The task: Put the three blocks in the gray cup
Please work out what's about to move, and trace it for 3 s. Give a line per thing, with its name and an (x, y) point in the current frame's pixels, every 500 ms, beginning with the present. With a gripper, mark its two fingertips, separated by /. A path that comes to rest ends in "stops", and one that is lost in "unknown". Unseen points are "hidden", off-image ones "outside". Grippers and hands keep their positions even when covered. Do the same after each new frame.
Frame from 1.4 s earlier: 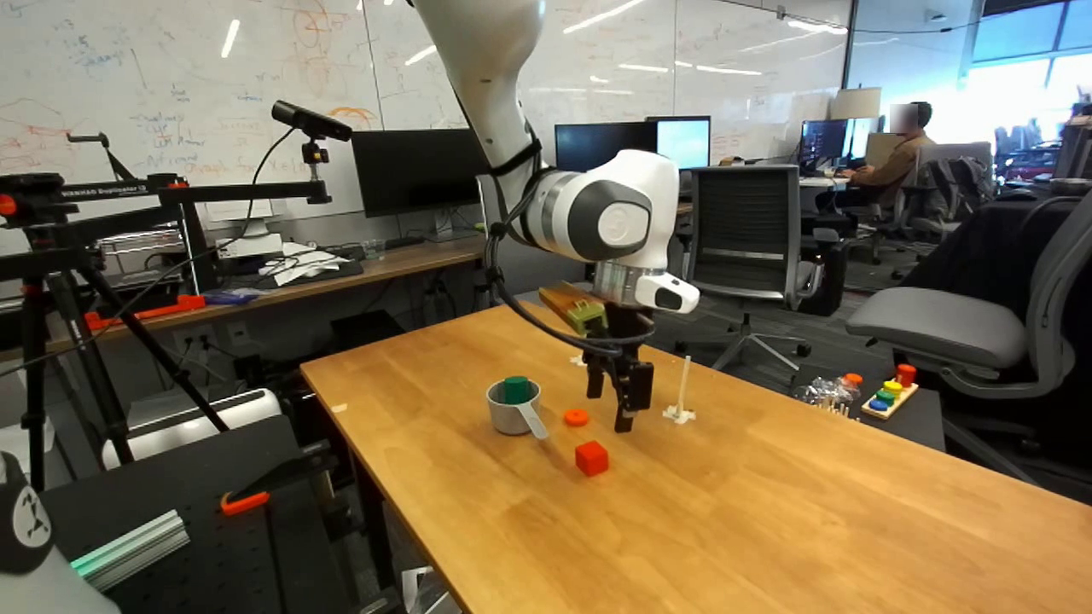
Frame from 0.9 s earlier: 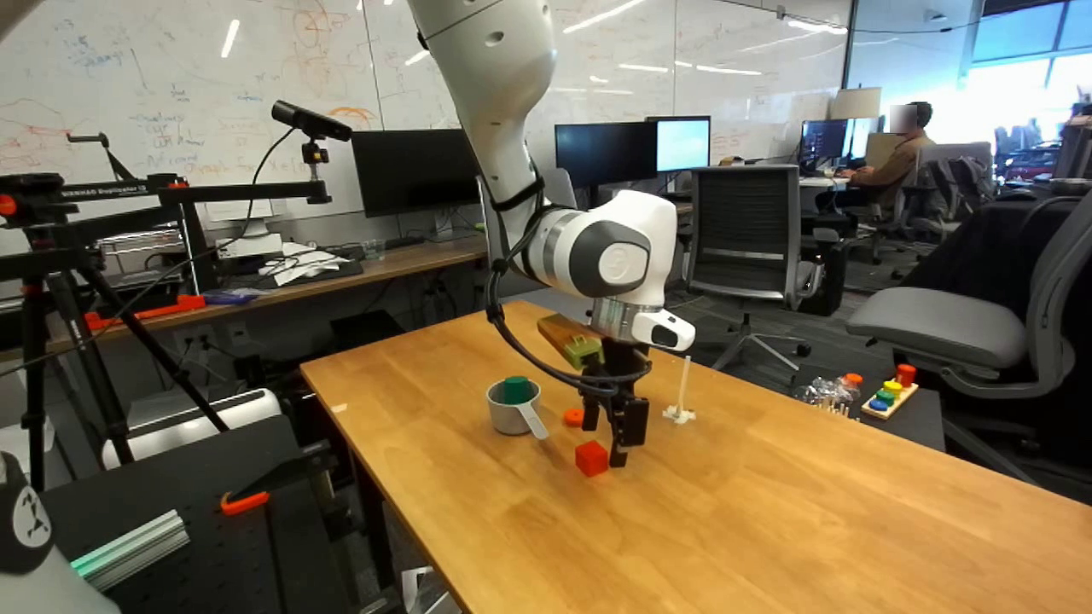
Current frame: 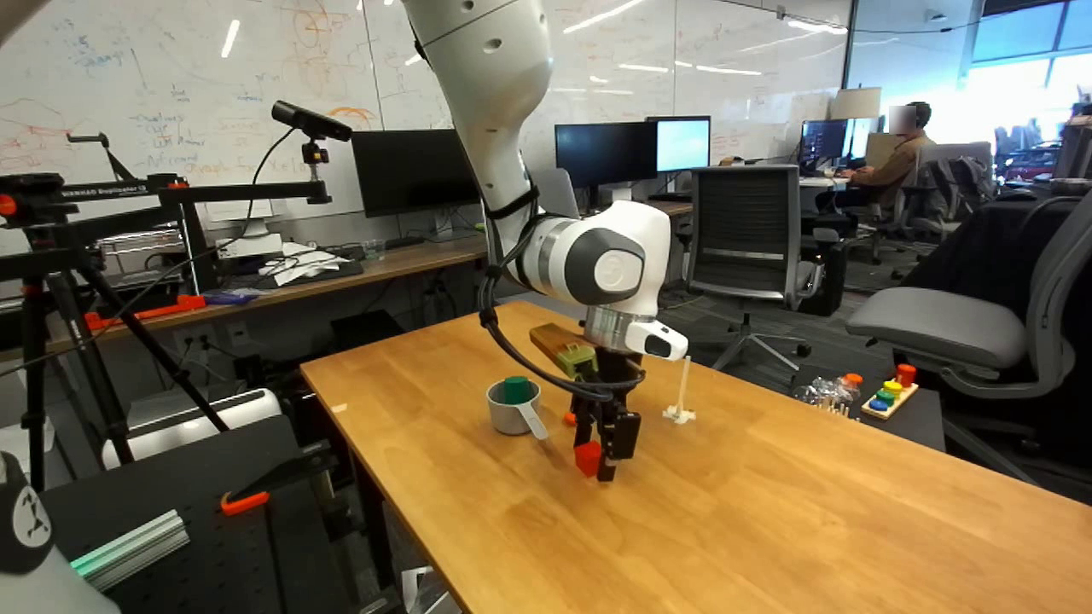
red cube block: (592, 457) (594, 457) (594, 428) (567, 392) (541, 356) (531, 366) (520, 395)
gripper: (604, 480)/(580, 451) (600, 472)/(589, 459) (601, 444)/(589, 433) (571, 390)/(560, 379) (548, 369)/(538, 359) (537, 377)/(528, 367) (537, 380)/(520, 360)

